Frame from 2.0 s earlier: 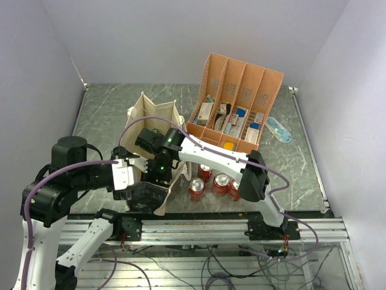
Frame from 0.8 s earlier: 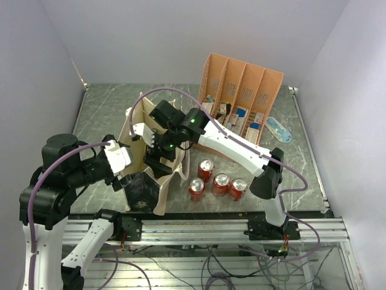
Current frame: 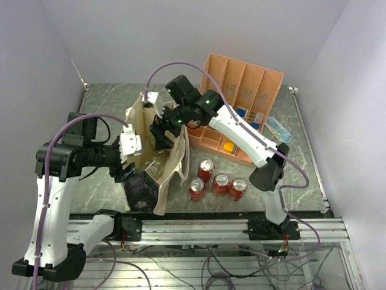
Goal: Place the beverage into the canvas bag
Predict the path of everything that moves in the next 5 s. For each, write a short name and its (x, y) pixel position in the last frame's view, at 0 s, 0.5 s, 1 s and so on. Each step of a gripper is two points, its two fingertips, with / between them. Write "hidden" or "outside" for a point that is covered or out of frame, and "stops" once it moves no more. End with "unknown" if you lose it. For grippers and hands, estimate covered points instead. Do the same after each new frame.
canvas bag: (153, 154) (153, 154) (153, 156) (153, 160) (153, 162) (152, 161) stops
robot's left gripper: (141, 154)/(144, 173) (148, 180)/(148, 180) (150, 185)/(150, 185) (150, 186)/(150, 186) (151, 188)/(151, 188) (151, 182)/(150, 185) (148, 158)/(148, 186) (152, 139)/(162, 158) (149, 150)/(159, 164) (144, 155)/(153, 172) (147, 156)/(157, 172)
robot's right gripper: (156, 149)/(161, 131) (154, 151)/(158, 136) (156, 157)/(160, 143) (156, 164)/(160, 150) (159, 167)/(161, 151) (157, 160)/(152, 141) (154, 146)/(153, 125) (180, 107)/(192, 86) (211, 105)/(227, 89) (213, 103)/(229, 91) (213, 105)/(229, 93)

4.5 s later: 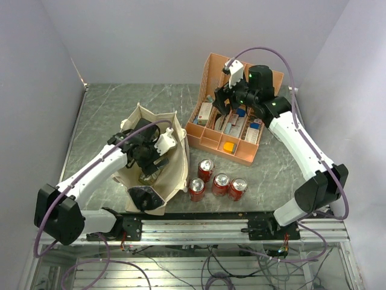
robot's left gripper: (144, 155)/(153, 171) (147, 156)/(157, 172) (147, 162)/(157, 177) (147, 163)/(156, 177) (145, 164)/(154, 178) (144, 159)/(153, 173) (152, 153)/(152, 153) (149, 152)/(154, 165) (147, 154)/(153, 173) (148, 157)/(155, 174) (145, 157)/(154, 173)
robot's right gripper: (213, 103)/(229, 91) (213, 105)/(229, 93) (213, 105)/(228, 93) (213, 105)/(228, 94) (213, 104)/(228, 92) (209, 105)/(223, 93) (195, 105)/(206, 91) (194, 114)/(205, 100) (203, 114)/(214, 100) (207, 111)/(218, 100) (206, 111)/(217, 101)

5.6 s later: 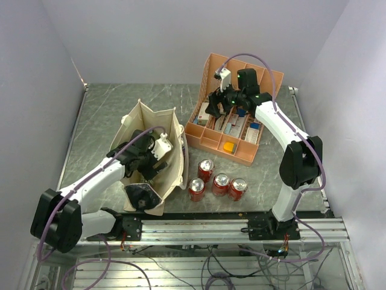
clear glass bottle with green cap: (149, 172) (148, 172) hidden hidden hidden (141, 167) (142, 166) (144, 157) (149, 146) (151, 145) (152, 148)
robot's left gripper: (142, 157)/(153, 173) (151, 162)/(157, 176) (152, 163)/(156, 179) (153, 165)/(155, 178) (151, 161)/(155, 174) (148, 154)/(154, 167) (147, 150)/(153, 162) (149, 137)/(157, 149) (148, 122)/(158, 132) (148, 115)/(159, 127) (148, 127)/(157, 140)
robot's right gripper: (206, 111)/(217, 101) (207, 115)/(218, 105) (208, 116)/(219, 105) (208, 116)/(219, 105) (207, 116)/(218, 105) (204, 115)/(215, 103) (201, 115)/(212, 102) (196, 109)/(206, 95) (180, 108)/(189, 92) (172, 102)/(180, 87) (165, 107)/(171, 95)

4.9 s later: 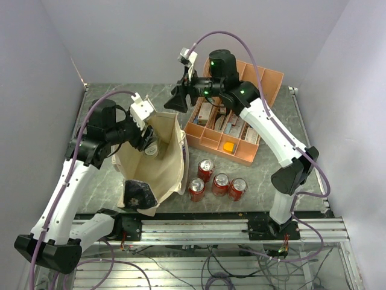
clear glass bottle with green cap: (151, 147) (152, 154) (154, 158) (152, 160) (148, 163) (142, 167) (142, 167) (142, 168) (145, 165) (148, 158) (151, 151)
robot's left gripper: (148, 124)/(157, 137) (151, 137)/(157, 150) (153, 143)/(157, 156) (153, 146)/(154, 158) (152, 157)/(151, 162) (151, 159)/(151, 160) (144, 148)/(143, 168) (144, 155)/(141, 173) (144, 163)/(141, 177) (144, 156)/(142, 170) (142, 139)/(143, 155)
robot's right gripper: (164, 106)/(171, 93) (171, 112)/(178, 101) (185, 98)/(193, 89) (191, 94)/(199, 87) (192, 96)/(199, 89) (192, 100)/(199, 93) (193, 102)/(200, 95) (198, 103)/(206, 96) stops

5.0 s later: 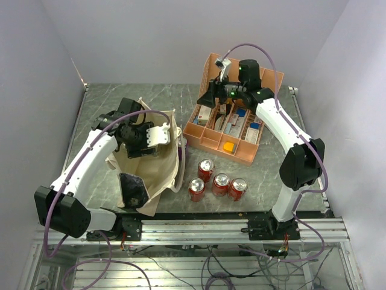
clear glass bottle with green cap: (151, 150) (154, 144) (154, 143) (154, 143) hidden hidden hidden (154, 143) stops
robot's left gripper: (142, 139)/(143, 155) (142, 116)/(145, 134) (141, 103)/(144, 122) (171, 100)/(168, 120) (214, 120)/(203, 136) (212, 139)/(197, 150) (213, 145)/(197, 155) (213, 152)/(197, 160) (211, 155)/(195, 164) stops
robot's right gripper: (197, 102)/(205, 95) (191, 99)/(198, 91) (186, 101)/(191, 88) (200, 100)/(208, 88) (232, 101)/(243, 93) (215, 89)/(218, 83) (190, 105)/(191, 97) (182, 127)/(183, 120) (184, 131)/(184, 125) (183, 136)/(183, 130) (181, 143)/(181, 137)

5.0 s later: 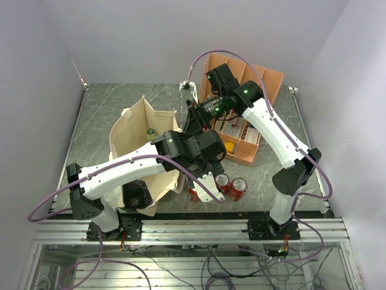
clear glass bottle with green cap: hidden hidden hidden (195, 129) (204, 119) (209, 109) (185, 114) (155, 144) (148, 155) (148, 158) (150, 157)
robot's left gripper: (211, 154)/(195, 163) (211, 153)/(195, 162) (215, 146)/(200, 156) (220, 141)/(201, 156) (225, 128)/(211, 148) (158, 79)/(167, 104) (103, 96)/(126, 109) (111, 117)/(130, 123) (125, 127)/(128, 128) stops
robot's right gripper: (181, 143)/(181, 137) (180, 141)/(181, 138) (182, 133)/(183, 130) (188, 116)/(190, 112) (199, 103)/(203, 99) (206, 91)/(210, 86) (180, 97)/(182, 90) (146, 131)/(147, 124) (137, 146)/(137, 140) (138, 150)/(139, 145) (144, 148)/(144, 143)

